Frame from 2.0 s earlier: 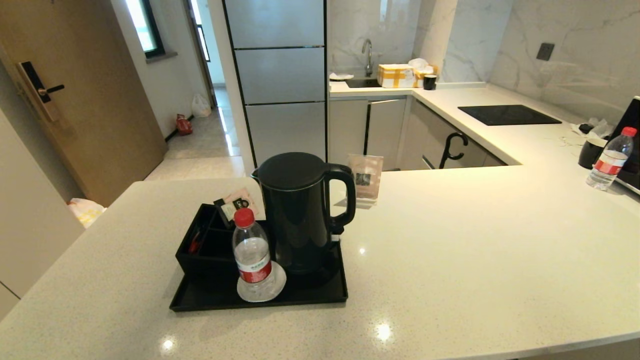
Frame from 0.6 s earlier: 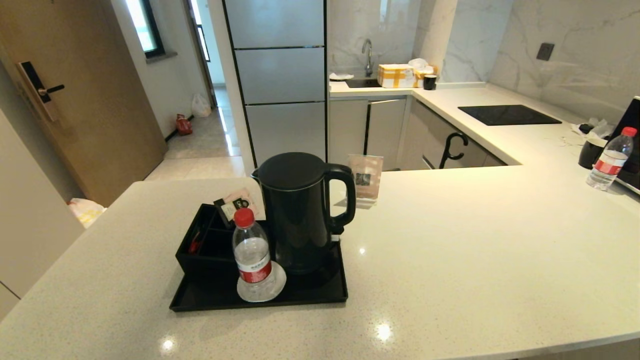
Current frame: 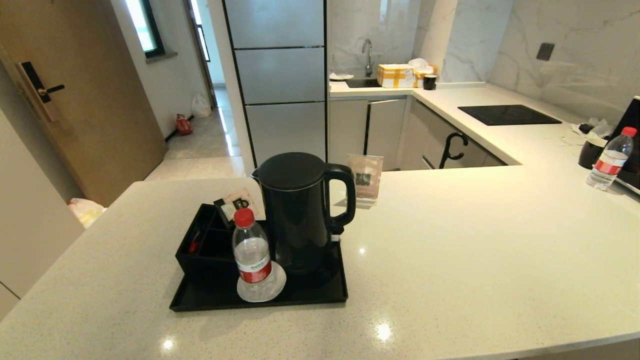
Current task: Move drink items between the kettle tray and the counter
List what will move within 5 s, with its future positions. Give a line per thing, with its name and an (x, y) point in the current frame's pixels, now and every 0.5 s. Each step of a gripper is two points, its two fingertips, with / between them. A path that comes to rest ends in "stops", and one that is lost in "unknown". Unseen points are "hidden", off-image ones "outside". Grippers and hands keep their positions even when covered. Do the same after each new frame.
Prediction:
clear water bottle with red cap: (253, 252) (253, 252) (253, 252) (253, 252) (253, 252) (253, 252) (258, 253) (257, 254) (249, 251) (152, 257) (43, 278)
robot's left gripper: outside (95, 310)/(97, 311) (180, 297)/(191, 306) (203, 282)/(230, 298) (216, 267)/(250, 285) (243, 243)/(282, 263) (251, 254)/(274, 266) (253, 255)/(272, 265) (244, 251)/(264, 260) (156, 246)/(184, 248) (27, 286)/(65, 274)

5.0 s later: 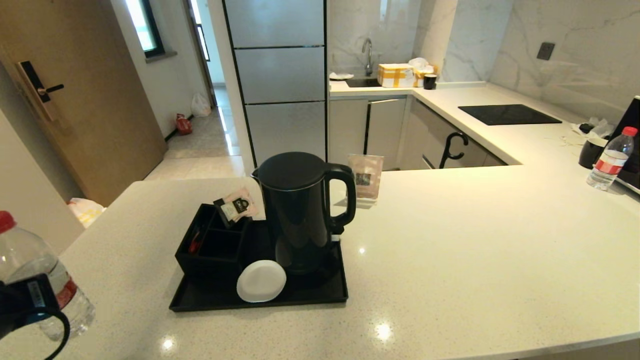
clear water bottle with red cap: (43, 278) (49, 251) (96, 243) (99, 245) (93, 250) (92, 255) stops
robot's left gripper: (27, 286)/(65, 274) (35, 256)/(69, 247) (85, 245)/(112, 241) (93, 251)/(120, 247) (87, 255)/(113, 249) (89, 266)/(116, 260) (82, 272)/(126, 262) (74, 274)/(128, 262) (70, 277)/(130, 264) (48, 272)/(121, 263) (67, 303)/(105, 307)

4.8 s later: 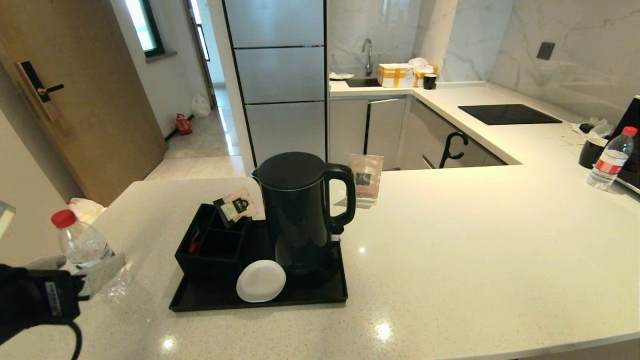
robot's left gripper: (61, 257)/(122, 256) (68, 343)/(71, 344) outside outside outside outside outside outside stops

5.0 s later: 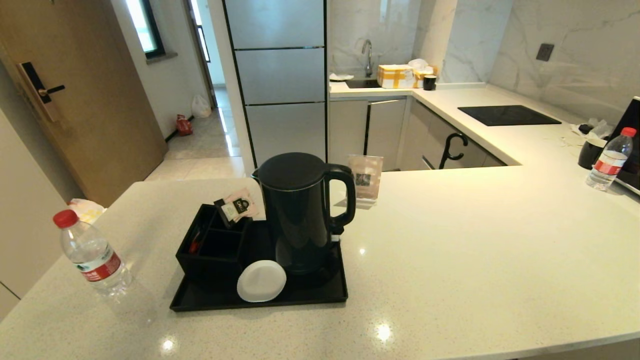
robot's right gripper: outside outside (600, 250)/(602, 249) (458, 217)/(459, 216) (395, 216)/(396, 216) (349, 228)/(357, 225) (339, 226)/(366, 216) (337, 223)/(372, 212) (337, 201)/(377, 193) (331, 197)/(371, 190) (329, 191)/(369, 186)

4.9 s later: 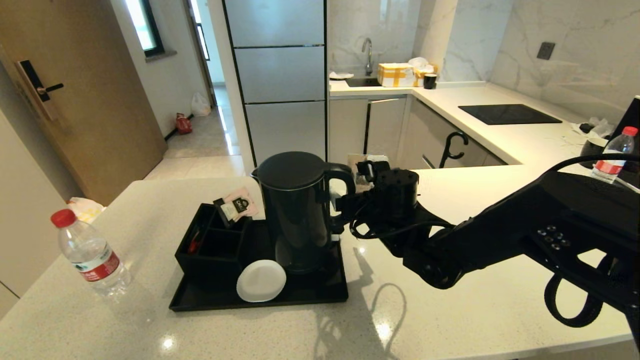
black electric kettle: (302, 211) (302, 211) (302, 211) (307, 210) (307, 209) (308, 203) (327, 188) (353, 182) (378, 183) (400, 185) (406, 188)
robot's right gripper: (330, 192)/(370, 186) (330, 190)/(370, 184) (335, 191)/(367, 185) (348, 187)/(356, 186) (348, 182)/(357, 181) (345, 178)/(355, 177) (367, 163)/(377, 163) (381, 157)/(390, 158) (419, 168)/(429, 169) (440, 165)/(450, 166) (447, 175)/(456, 176)

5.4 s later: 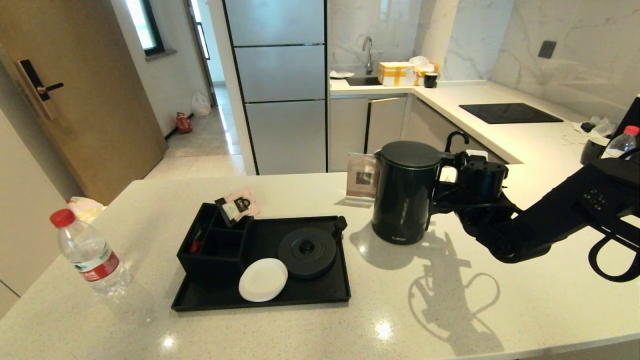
robot's right gripper: (447, 179)/(457, 180) (439, 181)/(467, 184) (439, 190)/(477, 194) (446, 191)/(490, 195) (456, 178)/(505, 182) (508, 167)/(533, 170) outside outside outside outside outside

